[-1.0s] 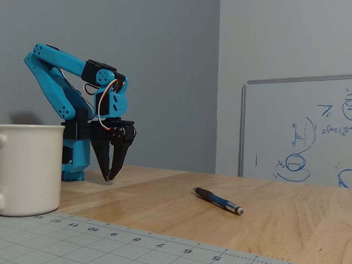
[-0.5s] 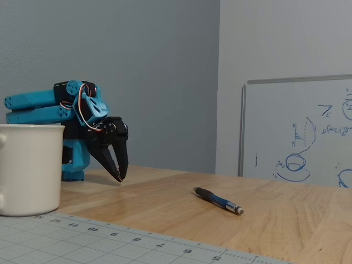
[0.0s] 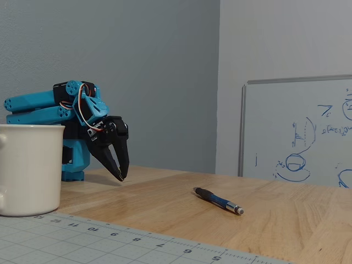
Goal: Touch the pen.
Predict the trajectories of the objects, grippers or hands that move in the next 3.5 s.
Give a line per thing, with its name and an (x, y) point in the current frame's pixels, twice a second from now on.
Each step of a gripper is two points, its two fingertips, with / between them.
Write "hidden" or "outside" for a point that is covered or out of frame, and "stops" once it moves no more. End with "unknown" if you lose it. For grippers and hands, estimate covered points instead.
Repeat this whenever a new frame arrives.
blue and black pen: (218, 201) (218, 201) (218, 201) (218, 201) (218, 201) (213, 201) (209, 200) (209, 200)
gripper: (125, 180)/(125, 180) (131, 158)/(131, 158) (160, 146)/(160, 146) (188, 167)/(188, 167) (214, 180)/(214, 180) (211, 190)/(211, 190) stops

